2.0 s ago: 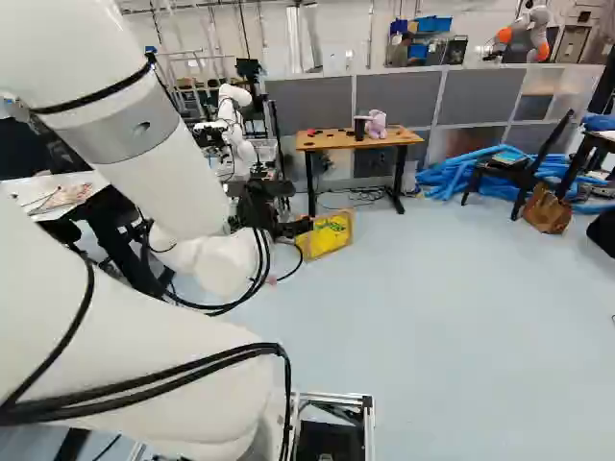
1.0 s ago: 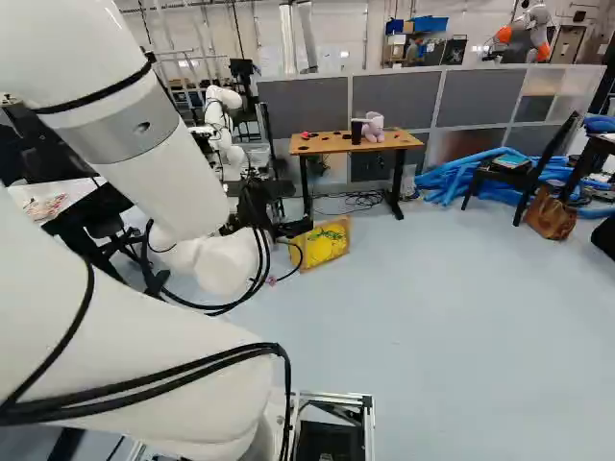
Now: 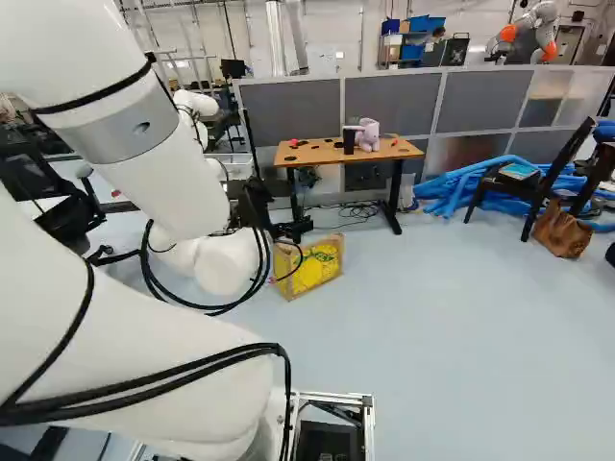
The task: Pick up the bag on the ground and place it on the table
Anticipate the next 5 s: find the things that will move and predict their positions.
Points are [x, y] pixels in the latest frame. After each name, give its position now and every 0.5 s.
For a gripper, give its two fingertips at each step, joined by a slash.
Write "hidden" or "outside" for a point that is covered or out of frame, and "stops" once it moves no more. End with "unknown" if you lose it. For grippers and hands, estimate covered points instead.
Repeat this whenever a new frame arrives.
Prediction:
yellow lemon-print tote bag: [308, 266] [303, 284] [298, 303] [295, 314] [294, 321] [293, 327] stops
right gripper: [242, 240]/[286, 237] [242, 240]/[286, 237] [242, 240]/[286, 237] [243, 240]/[287, 237] [245, 240]/[288, 237] [246, 240]/[288, 237] [250, 249]/[292, 245] [255, 257]/[296, 252] [259, 266]/[299, 261] [259, 276]/[300, 276] [259, 283]/[298, 282]
left gripper: [128, 185]/[147, 200] [87, 209]/[111, 228] [47, 233]/[74, 256] [24, 249]/[50, 274] [12, 260]/[33, 285] [0, 271]/[16, 296] stops

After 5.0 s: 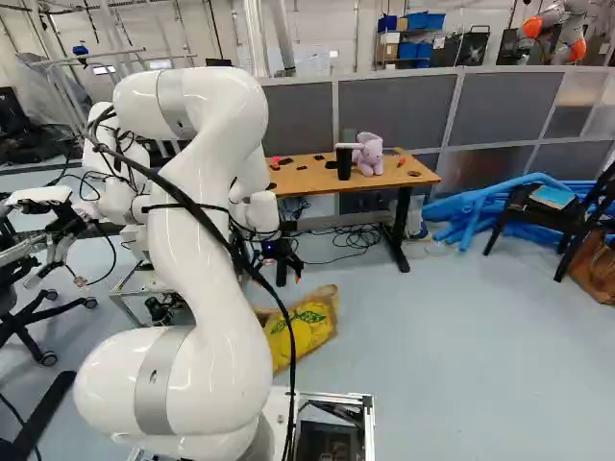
right gripper: [259, 283]/[298, 282] [258, 282]/[296, 279] [261, 286]/[297, 285] [265, 289]/[296, 294] [268, 292]/[297, 302] [273, 296]/[296, 308] [276, 300]/[294, 316] [277, 304]/[294, 321] [279, 308]/[295, 326] [281, 312]/[296, 330] [284, 318]/[293, 332]

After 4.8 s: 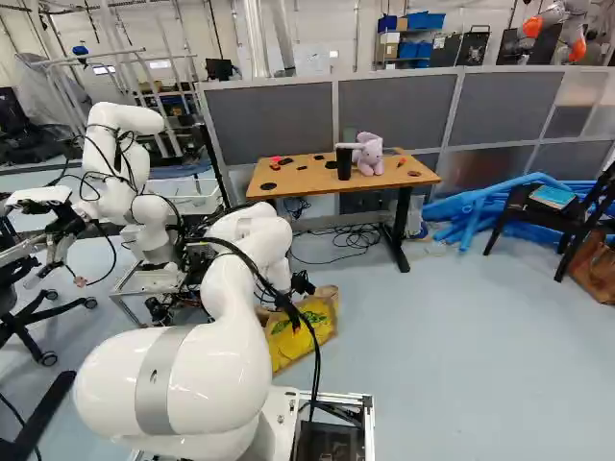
yellow lemon-print tote bag: [293, 327] [294, 329] [293, 327] [293, 324] [293, 318] [293, 312] [293, 307] [293, 302] [292, 296] [291, 290] [291, 282]
right gripper: [283, 314]/[296, 333] [286, 325]/[289, 329] [286, 321]/[288, 325] [285, 317]/[287, 321] [285, 313]/[287, 317] [284, 308]/[285, 312] [282, 302]/[284, 306] [281, 296]/[282, 300] [280, 291]/[281, 294] [279, 284]/[280, 288] [279, 277]/[280, 280]

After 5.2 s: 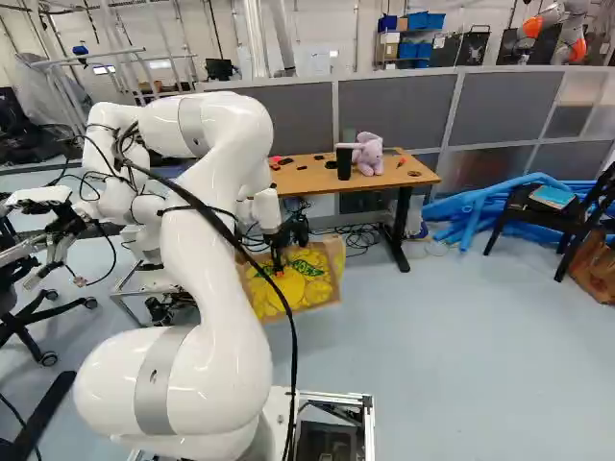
yellow lemon-print tote bag: [290, 279] [290, 270] [289, 261] [289, 252] [289, 244] [288, 234] [287, 225] [287, 217] [287, 208] [286, 200] [287, 189]
right gripper: [279, 273]/[280, 277] [279, 265]/[280, 269] [279, 256]/[280, 260] [279, 247]/[280, 251] [279, 238]/[280, 242] [278, 229]/[279, 233] [278, 221]/[279, 225] [277, 212]/[278, 216] [277, 203]/[278, 207] [276, 194]/[277, 198] [275, 184]/[276, 188]
left gripper: [0, 271]/[16, 296] [0, 271]/[16, 296] [0, 271]/[16, 296] [0, 271]/[16, 296] [0, 271]/[16, 296] [0, 271]/[15, 297] [0, 271]/[13, 298] [0, 273]/[10, 301] [0, 276]/[6, 306] [0, 279]/[3, 311] [0, 283]/[4, 317]

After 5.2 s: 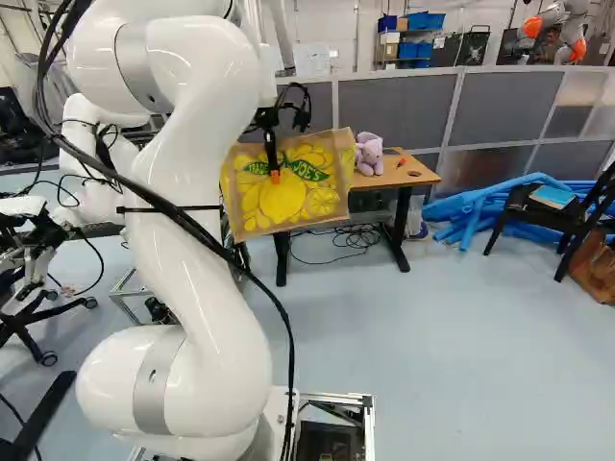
yellow lemon-print tote bag: [287, 184] [288, 172] [289, 160] [290, 147] stops
right gripper: [275, 180]/[276, 183] [274, 169]/[275, 173] [273, 157]/[274, 161] [272, 146]/[273, 150] stops
left gripper: [0, 285]/[4, 320] [3, 308]/[47, 320] [25, 343]/[85, 331] [57, 346]/[105, 337] [54, 341]/[84, 344] [47, 345]/[74, 352] [34, 370]/[64, 376] [19, 388]/[64, 391] [4, 400]/[63, 400] [0, 438]/[32, 443] [0, 447]/[24, 454]

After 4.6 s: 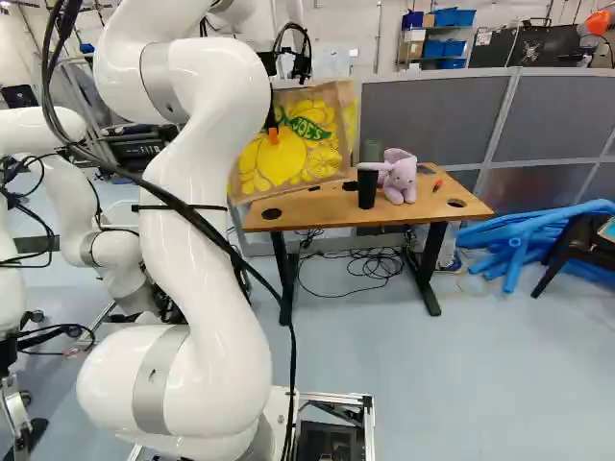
yellow lemon-print tote bag: [291, 141] [291, 145] [291, 149] [293, 158] [295, 167] [296, 177] [297, 183] stops
right gripper: [273, 140]/[274, 144] [274, 143]/[275, 147] [275, 146]/[276, 150] [277, 155]/[278, 159] [280, 164]/[281, 168] [282, 171]/[283, 175] [284, 179]/[285, 182] [285, 185]/[286, 189] [284, 176]/[285, 187] [283, 167]/[284, 181] [281, 157]/[282, 173]
left gripper: [0, 447]/[24, 453] [0, 447]/[24, 454] [0, 447]/[24, 455] [0, 449]/[11, 458] outside outside outside outside outside outside outside

